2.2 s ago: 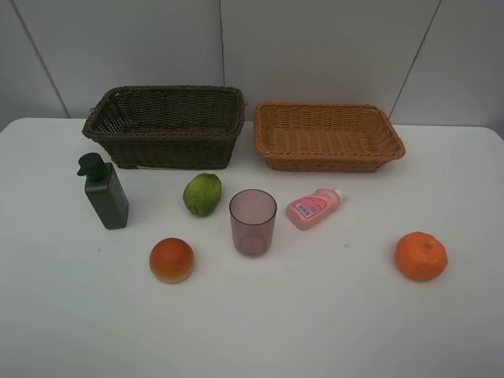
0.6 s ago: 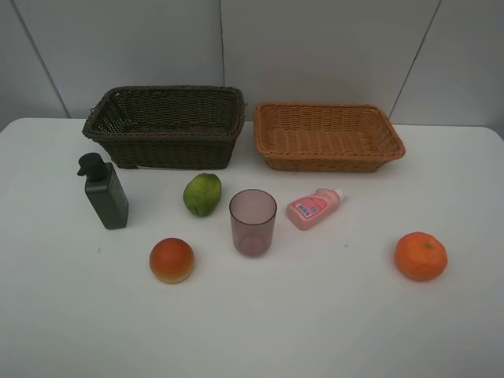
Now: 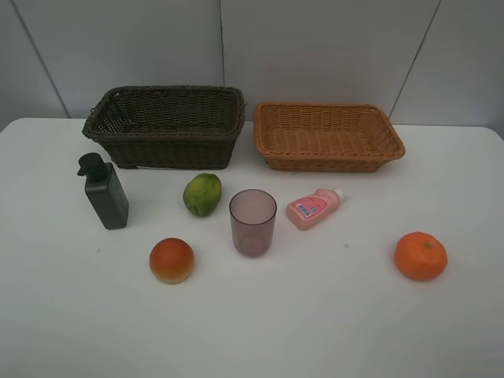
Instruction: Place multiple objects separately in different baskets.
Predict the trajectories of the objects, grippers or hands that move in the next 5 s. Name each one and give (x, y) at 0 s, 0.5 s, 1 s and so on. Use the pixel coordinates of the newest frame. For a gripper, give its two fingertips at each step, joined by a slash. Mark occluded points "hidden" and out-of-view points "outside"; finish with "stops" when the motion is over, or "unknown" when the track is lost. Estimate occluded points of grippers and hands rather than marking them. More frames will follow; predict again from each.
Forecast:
orange tangerine: (421, 256) (421, 256) (421, 256) (421, 256) (421, 256) (421, 256) (421, 256) (420, 257) (407, 213) (381, 155) (331, 119)
right gripper: outside outside (332, 202)/(393, 184) (361, 215)/(424, 204) (406, 225)/(475, 227) (398, 247)/(463, 254) (390, 263)/(450, 268) (392, 268)/(444, 272) (380, 226)/(430, 225) (357, 169)/(404, 163) (311, 130)/(350, 125)

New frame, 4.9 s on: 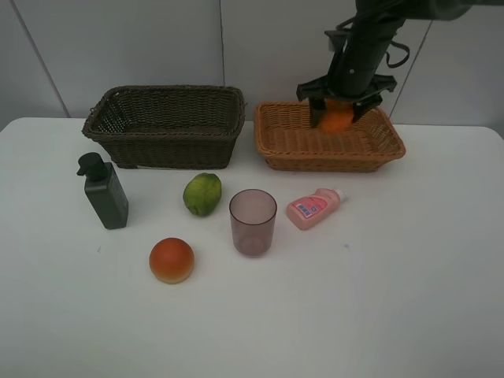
orange tangerine: (335, 116) (313, 136) (309, 134) (304, 132) stops
pink bottle with white cap: (314, 208) (314, 208) (314, 208) (314, 208) (314, 208) (314, 208) (314, 208) (315, 209) (317, 212) (316, 209) (318, 184)
right gripper: (314, 127)/(354, 122) (297, 143)/(330, 140) (294, 134)/(334, 129) (297, 138)/(345, 135) (305, 167)/(357, 175) (306, 184)/(357, 208) (296, 191)/(341, 219) (300, 198)/(338, 224) (306, 204)/(331, 220) (305, 202)/(330, 218) (300, 180)/(334, 186)

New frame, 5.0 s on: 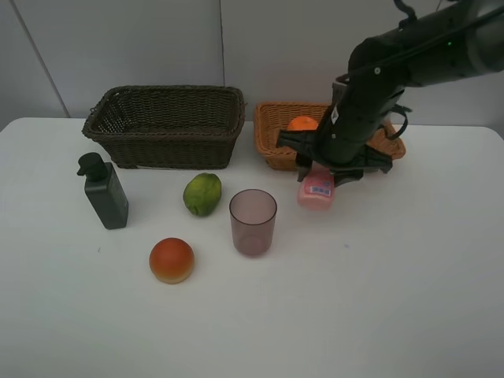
pink bottle with white cap: (318, 184) (302, 150) (241, 93) (197, 64) (196, 104) (199, 126) (188, 132) (184, 134) stops
right gripper: (300, 180)/(334, 186) (279, 152)/(314, 142) (226, 102)/(237, 86) (186, 79)/(182, 60) (180, 114)/(182, 98) (179, 112)/(183, 94) (197, 109)/(192, 92) (236, 139)/(265, 122) (348, 154)/(406, 149) outside outside

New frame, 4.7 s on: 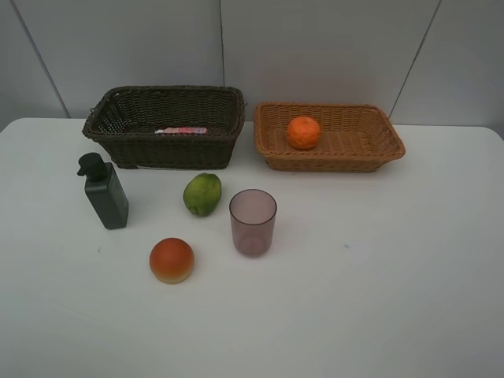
left gripper: outside outside outside outside outside outside outside outside outside (12, 159)/(40, 167) (30, 158)/(61, 169)

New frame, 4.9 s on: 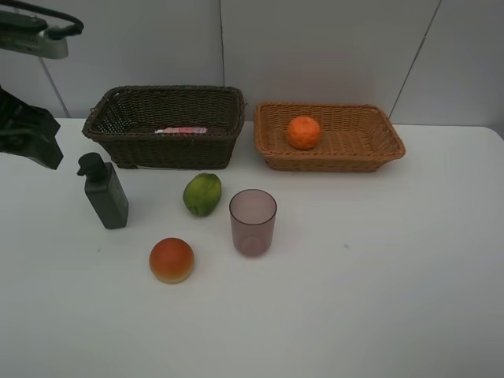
dark green pump bottle: (105, 192) (105, 192) (105, 192) (105, 192) (105, 192) (106, 192) (108, 192) (103, 179) (93, 149) (84, 119) (95, 80)
left gripper: (28, 156)/(56, 168) (39, 166)/(77, 173) (51, 176)/(98, 178) (68, 185)/(119, 184) (80, 187)/(128, 185) (88, 188)/(128, 186) (91, 190)/(122, 189) (86, 175)/(118, 175) (73, 142)/(109, 143) (62, 108)/(100, 111) (72, 67)/(111, 71)

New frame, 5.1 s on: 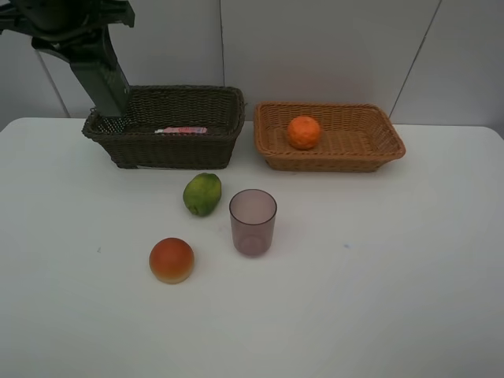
dark green pump bottle: (99, 76) (118, 73) (129, 109) (137, 114) (142, 115) stops
left gripper: (76, 64)/(114, 68) (98, 63)/(131, 66) (113, 100)/(140, 101) (111, 99)/(148, 98) (109, 87)/(156, 88) (140, 100)/(189, 113) (224, 152)/(249, 172) (242, 180)/(262, 204) (245, 203)/(266, 229) (249, 225)/(269, 254) (251, 233)/(273, 265)

